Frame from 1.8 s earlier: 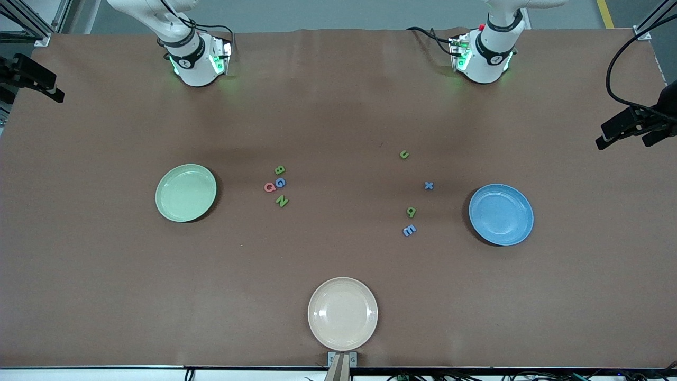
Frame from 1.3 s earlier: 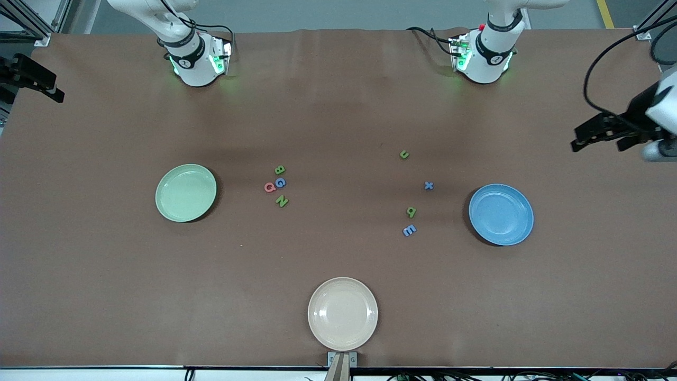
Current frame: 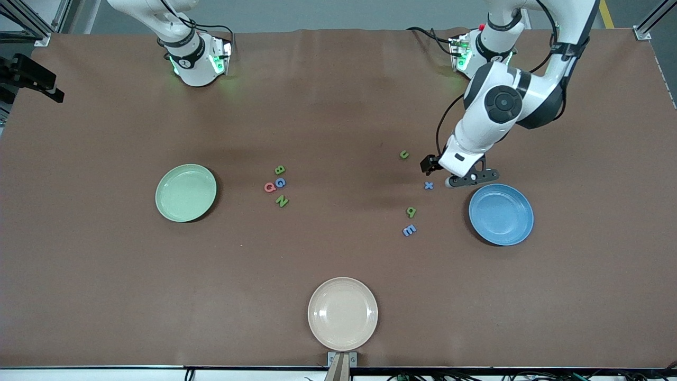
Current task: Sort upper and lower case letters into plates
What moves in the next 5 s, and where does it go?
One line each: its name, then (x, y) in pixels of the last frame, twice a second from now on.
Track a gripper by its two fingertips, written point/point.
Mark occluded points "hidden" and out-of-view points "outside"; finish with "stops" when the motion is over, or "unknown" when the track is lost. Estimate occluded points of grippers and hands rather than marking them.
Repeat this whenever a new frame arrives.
robot's left gripper: (428, 173)/(456, 168) (422, 178)/(447, 174) (417, 183)/(442, 180) (419, 184)/(439, 183) (421, 186)/(435, 185) (424, 187)/(431, 187) (450, 192)/(457, 192) (496, 199)/(504, 200) (511, 201)/(519, 202) (512, 205)/(520, 206) (507, 207)/(525, 209)
robot's right gripper: (16, 101)/(62, 99) (17, 101)/(63, 100) (35, 123)/(78, 122) (71, 147)/(108, 151) (167, 159)/(197, 175) (239, 168)/(261, 187) (268, 186)/(285, 201) (280, 188)/(294, 201) (281, 193)/(292, 204) (279, 197)/(290, 208) (277, 208)/(288, 219)

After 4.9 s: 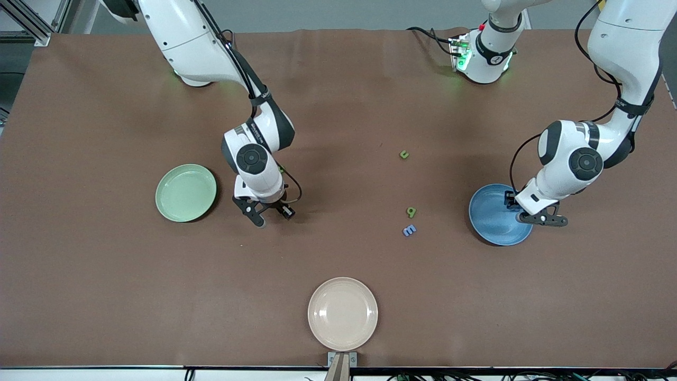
robot's left gripper: (509, 206)/(523, 207) (486, 212)/(515, 211) (438, 226)/(463, 215) (416, 228)/(438, 213) (406, 226)/(428, 212) (403, 231)/(424, 217) (400, 236)/(421, 221) (403, 235)/(419, 225) (405, 234)/(415, 228) (418, 235)/(427, 228) (457, 224)/(468, 219)
robot's right gripper: (277, 205)/(288, 216) (277, 209)/(288, 220) (280, 204)/(291, 215) (282, 203)/(293, 213) (284, 205)/(294, 215) (285, 214)/(295, 225) (279, 213)/(290, 223) (272, 211)/(285, 220) (264, 209)/(277, 217) stops

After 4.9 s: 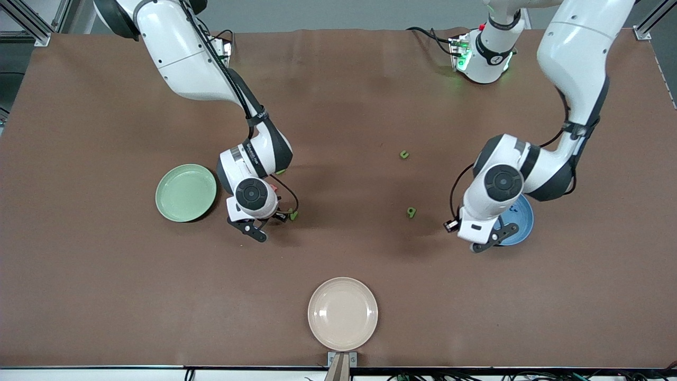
robot's left gripper: (454, 227)/(465, 221) (483, 208)/(495, 204) (491, 202)/(504, 201) (496, 201)/(508, 200) (492, 204)/(509, 203) (470, 208)/(499, 210) (426, 200)/(454, 208) (410, 202)/(434, 212) (406, 204)/(425, 213) (405, 206)/(421, 214) (406, 208)/(419, 214)
robot's right gripper: (264, 206)/(276, 213) (266, 206)/(275, 212) (257, 205)/(267, 210) (221, 200)/(232, 204) (188, 194)/(199, 197) (180, 192)/(191, 195) (164, 187)/(189, 195) (209, 180)/(235, 189) (248, 185)/(270, 197) (260, 185)/(280, 197) (264, 185)/(282, 196)

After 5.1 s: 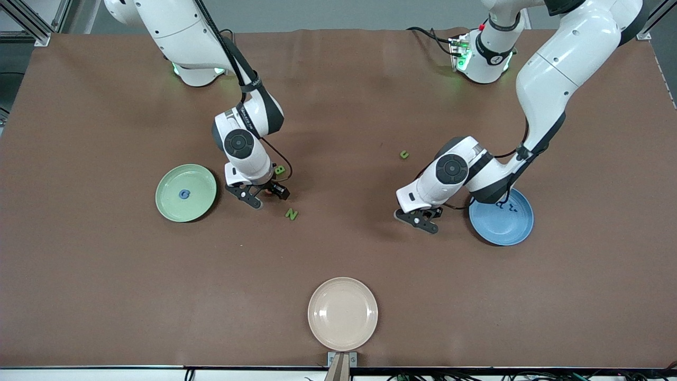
robot's left gripper: (406, 208)/(419, 214) (408, 210)/(415, 213) (421, 214)/(429, 217) (474, 215)/(483, 217) (500, 216)/(509, 218) (497, 221)/(506, 223) (497, 221)/(505, 223) (490, 209)/(517, 217) (457, 189)/(488, 189) (426, 181)/(452, 169) (409, 168)/(431, 153)
robot's right gripper: (264, 185)/(282, 196) (267, 187)/(275, 192) (229, 189)/(238, 194) (192, 182)/(202, 186) (191, 179)/(200, 182) (189, 173)/(213, 183) (248, 160)/(269, 174) (270, 162)/(288, 177) (274, 165)/(286, 175) (280, 167)/(285, 172) (256, 172)/(262, 177)

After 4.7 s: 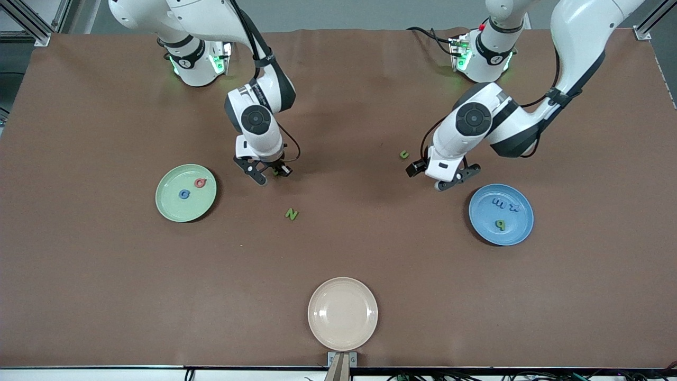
robot's left gripper: (414, 173)/(438, 161) (404, 164)/(423, 147) (396, 160)/(414, 143) (397, 159)/(413, 144) (398, 158)/(410, 146) (398, 159)/(408, 150) (400, 158)/(406, 152) (405, 166)/(410, 161) (429, 183)/(435, 178) (477, 202)/(484, 198) (491, 213)/(498, 209)
robot's right gripper: (276, 167)/(282, 172) (225, 180)/(232, 184) (171, 181)/(178, 184) (169, 179)/(176, 182) (165, 175)/(184, 181) (203, 176)/(228, 189) (249, 188)/(273, 202) (274, 203)/(298, 215) (284, 207)/(307, 216) (286, 209)/(304, 217) (287, 212)/(296, 216)

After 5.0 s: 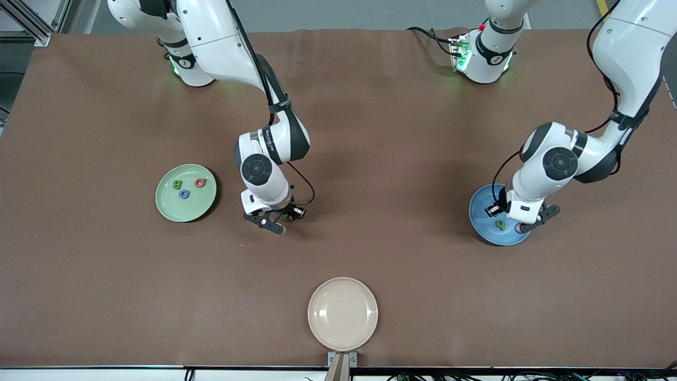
green letter N: (289, 216) hidden hidden hidden hidden (201, 198) stops
robot's left gripper: (491, 213)/(497, 209) (486, 212)/(494, 208) (487, 224)/(507, 212) (489, 231)/(511, 217) (494, 231)/(517, 218) (487, 226)/(513, 217) (490, 215)/(518, 209) (491, 213)/(519, 207) (509, 215)/(537, 207) (505, 213)/(534, 207) (521, 188)/(553, 183)
robot's right gripper: (287, 212)/(295, 216) (242, 210)/(251, 214) (206, 194)/(216, 196) (186, 196)/(195, 199) (193, 195)/(202, 198) (188, 193)/(211, 198) (151, 200)/(180, 202) (92, 197)/(127, 200) (71, 196)/(108, 199) (83, 199)/(119, 202) (70, 186)/(108, 188)

